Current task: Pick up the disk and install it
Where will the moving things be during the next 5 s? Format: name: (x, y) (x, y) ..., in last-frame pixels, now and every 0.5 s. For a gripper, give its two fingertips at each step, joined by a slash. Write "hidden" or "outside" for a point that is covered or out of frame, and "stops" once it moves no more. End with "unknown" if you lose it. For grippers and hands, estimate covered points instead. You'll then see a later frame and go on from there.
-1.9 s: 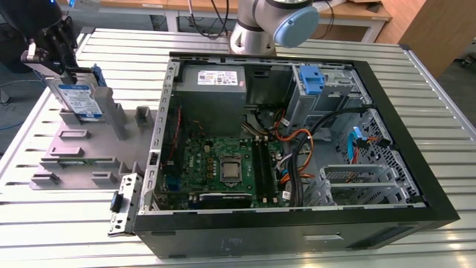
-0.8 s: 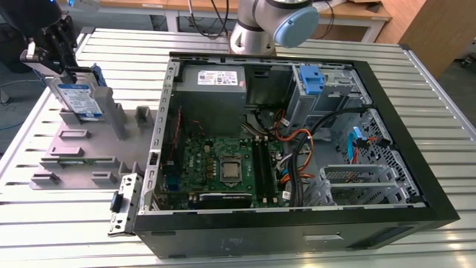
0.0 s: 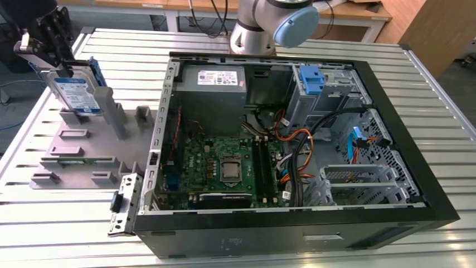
hard disk in blue caddy: (78, 90) (78, 90) (78, 90) (78, 89) (75, 86) (72, 80) (68, 74) (64, 66) (61, 61) stops
black robot gripper: (66, 77)/(69, 69) (66, 77)/(69, 69) (66, 77)/(69, 69) (65, 75)/(68, 68) (62, 71)/(65, 64) (58, 64)/(61, 57) (54, 57)/(57, 50) (49, 49)/(52, 42) (45, 43)/(49, 36) stops

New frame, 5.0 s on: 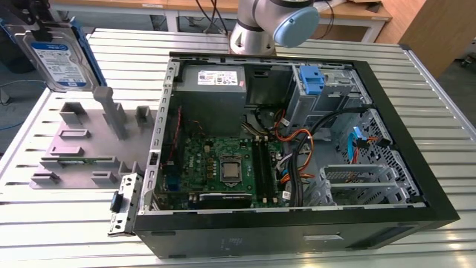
hard disk in blue caddy: (60, 60) (59, 56) (57, 55) (57, 53) (56, 52) (56, 52) (56, 52) (54, 49) (52, 47) (51, 44) (48, 40)
black robot gripper: (44, 41)/(48, 33) (42, 38)/(46, 30) (40, 35)/(44, 28) (39, 34)/(43, 26) (39, 33)/(42, 25) (39, 33)/(42, 25) (38, 32)/(42, 25) (37, 30)/(41, 23) (35, 27)/(39, 19) (32, 22)/(36, 15) (29, 17)/(33, 10)

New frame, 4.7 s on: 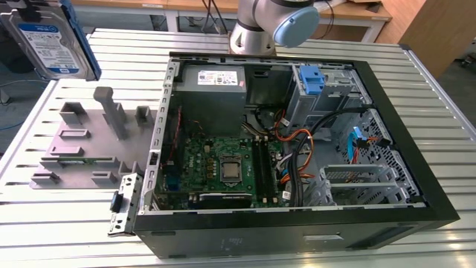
hard disk in blue caddy: (50, 42) (47, 38) (45, 33) (42, 28) (40, 23) (38, 20) stops
black robot gripper: (31, 21)/(35, 13) (28, 15)/(32, 8) (24, 9)/(28, 3) (21, 4)/(25, 0) outside outside outside outside outside outside outside

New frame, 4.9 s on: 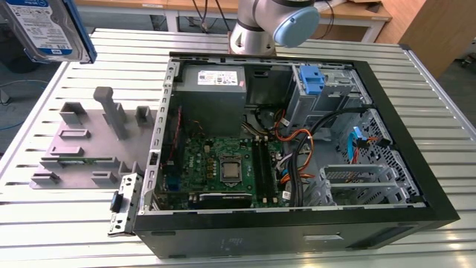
hard disk in blue caddy: (42, 20) (40, 18) (38, 13) (36, 10) (36, 8) (41, 8) (47, 9) (52, 9) (55, 8) (55, 6) (54, 3)

